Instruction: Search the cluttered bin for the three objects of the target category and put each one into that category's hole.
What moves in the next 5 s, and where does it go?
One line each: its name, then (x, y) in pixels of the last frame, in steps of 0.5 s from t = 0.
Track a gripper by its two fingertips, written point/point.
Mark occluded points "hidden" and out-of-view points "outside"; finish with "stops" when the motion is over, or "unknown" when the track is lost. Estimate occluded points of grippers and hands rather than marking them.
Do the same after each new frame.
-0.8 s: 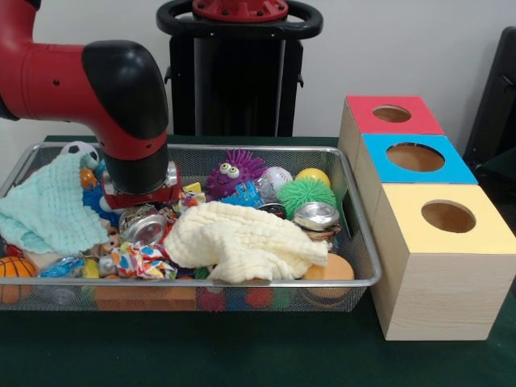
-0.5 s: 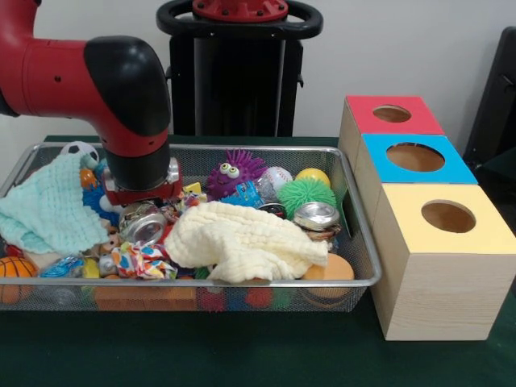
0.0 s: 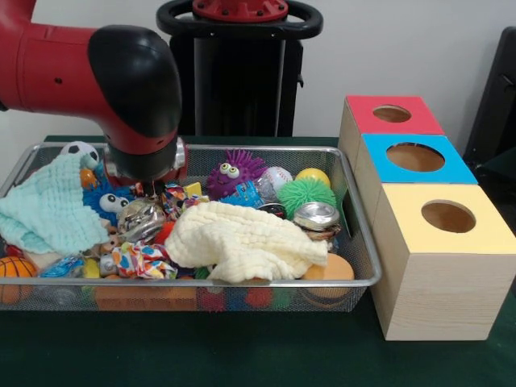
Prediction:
gripper: (152, 197)/(152, 197) (138, 192)/(138, 192) (130, 198)/(130, 198) (127, 234)/(127, 234) (137, 278)/(106, 283) (134, 278)/(103, 282) (126, 242)/(94, 246) (106, 173)/(72, 176) (53, 196)/(15, 194) (74, 174)/(40, 167) (113, 157)/(83, 154)

